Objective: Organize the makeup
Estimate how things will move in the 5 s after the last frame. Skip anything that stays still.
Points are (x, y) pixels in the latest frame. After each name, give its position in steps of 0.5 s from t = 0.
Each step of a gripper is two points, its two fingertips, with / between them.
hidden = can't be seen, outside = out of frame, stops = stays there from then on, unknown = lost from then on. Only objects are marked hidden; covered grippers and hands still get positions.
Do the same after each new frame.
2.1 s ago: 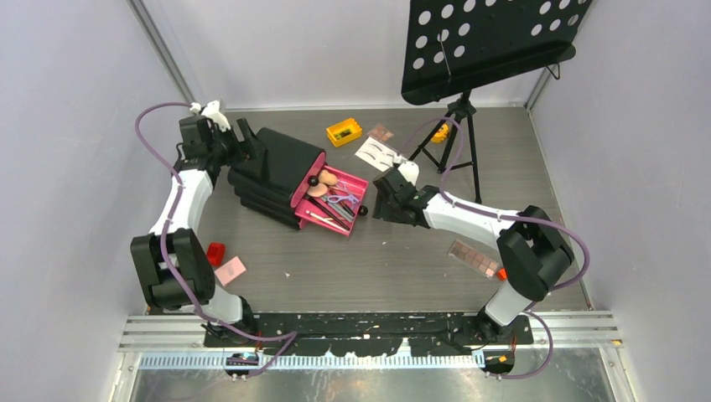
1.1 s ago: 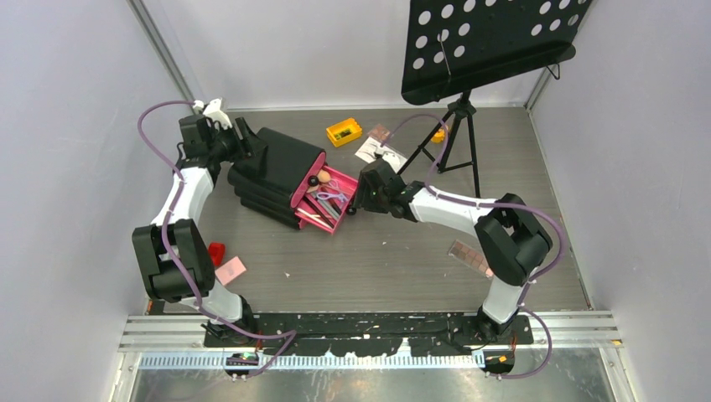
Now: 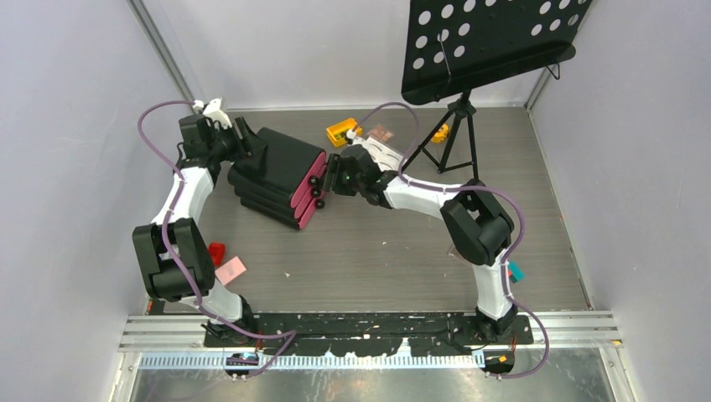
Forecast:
pink drawer with black knob: (289, 193) (289, 193) (289, 193) (289, 193) (289, 193) (298, 196) (312, 201) (325, 206) (331, 209) stops
robot's left gripper: (251, 146)/(266, 143) (251, 147)/(268, 142) (251, 147)/(268, 142) (251, 147)/(268, 142) (251, 147)/(268, 142) (251, 147)/(268, 142) (251, 147)/(268, 142) (249, 150)/(268, 144) (246, 152)/(268, 145) (237, 145)/(262, 138) (239, 167)/(267, 164)
robot's right gripper: (316, 185)/(331, 188) (331, 203)/(345, 204) (318, 209)/(329, 209) (314, 207)/(324, 207) (315, 205)/(322, 203) (325, 209)/(332, 207) (342, 217)/(350, 214) (355, 222)/(363, 219) (363, 224)/(372, 222) (364, 210)/(381, 205) (355, 162)/(374, 159)

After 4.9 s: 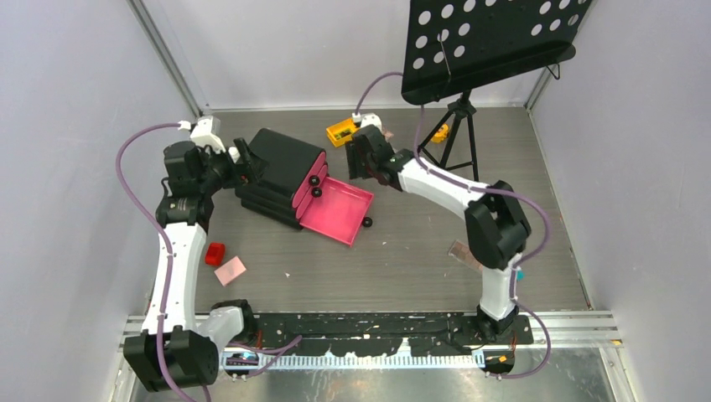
robot's right gripper: (354, 168)/(373, 164) (373, 150)/(393, 149) (368, 123)/(392, 131) (369, 120)/(391, 130) (373, 125)/(394, 137) (375, 122)/(393, 136) (379, 127)/(391, 136) (379, 138)/(393, 145) (387, 155)/(401, 159) (377, 136)/(397, 138) (367, 131)/(388, 126)

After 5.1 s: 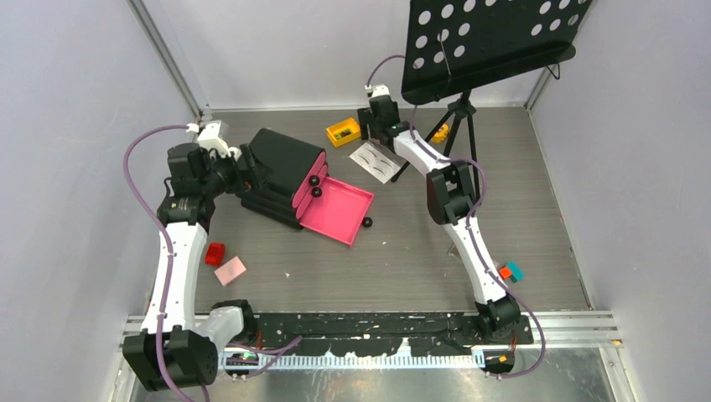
small square eyeshadow palette: (379, 138) (379, 138) (380, 142) (384, 159) (382, 167) (382, 168) (382, 168) (382, 168) (373, 175) (357, 188) (346, 198)
white eyebrow stencil card: (374, 162) (374, 162) (373, 165) (368, 181) (367, 188) stops
robot's right gripper: (366, 131)/(388, 126) (365, 128)/(386, 122) (364, 137)/(382, 129) (372, 157)/(388, 150) (365, 157)/(387, 151) (370, 140)/(396, 141) (370, 159)/(396, 162) (369, 165)/(395, 167) (371, 164)/(392, 163) (350, 154)/(372, 147) (335, 206)/(351, 191)

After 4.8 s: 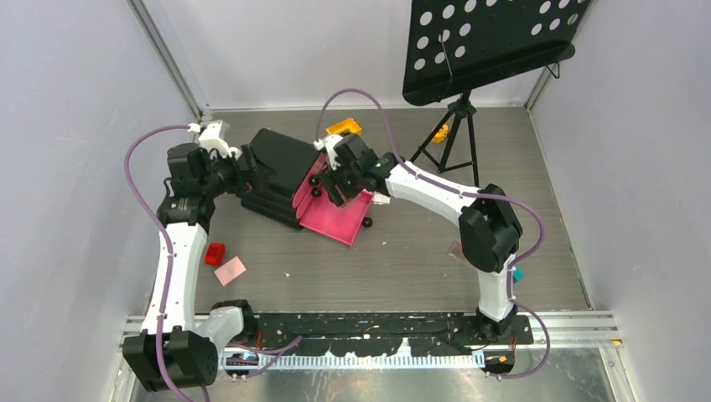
small square eyeshadow palette: (345, 197) (347, 202) (348, 207) (349, 210) (347, 209) (347, 209) (347, 209) (344, 220) stops
white eyebrow stencil card: (367, 189) (367, 189) (367, 189) (367, 189) (367, 189) (367, 189) (366, 193) (364, 205) (376, 213) (400, 225) (409, 228)
robot's right gripper: (334, 197)/(351, 182) (331, 204)/(344, 188) (335, 213)/(349, 194) (334, 199)/(353, 182) (357, 169)/(381, 163) (366, 172)/(389, 170) (365, 183)/(388, 180) (365, 200)/(388, 195) (383, 208)/(408, 205) (416, 223)/(443, 221) (405, 210)/(433, 215)

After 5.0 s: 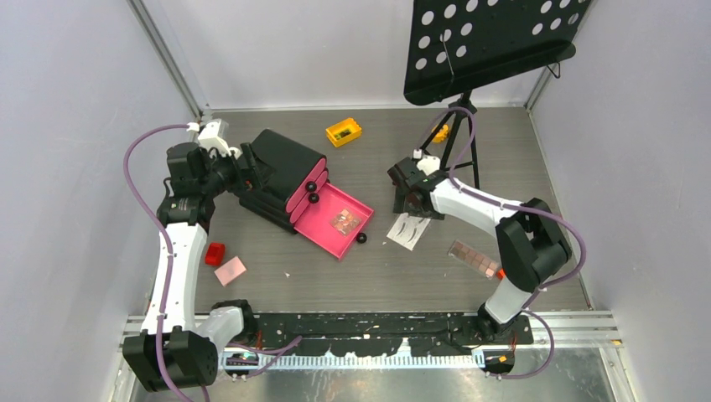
robot's left gripper: (247, 171)/(274, 168) (248, 171)/(274, 168) (249, 171)/(275, 169) (285, 180)/(313, 188) (366, 214)/(389, 229) (393, 222)/(413, 233) (404, 222)/(415, 227) stops
robot's right gripper: (406, 210)/(434, 214) (396, 214)/(424, 222) (402, 225)/(430, 234) (407, 230)/(436, 238) (426, 216)/(450, 230) (431, 220)/(452, 234) (428, 223)/(447, 237) (419, 212)/(434, 227) stops

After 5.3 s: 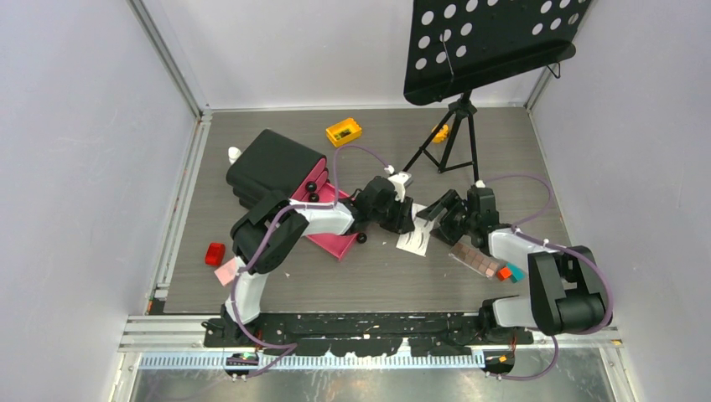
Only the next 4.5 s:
robot's right gripper: (417, 214)/(430, 230) (420, 220)/(434, 236) (429, 231)/(447, 246) (426, 235)/(436, 244) (428, 237)/(429, 237) (432, 240)/(432, 240) (438, 235)/(442, 237) (431, 232)/(444, 240) (429, 228)/(436, 234) (424, 223)/(431, 229)

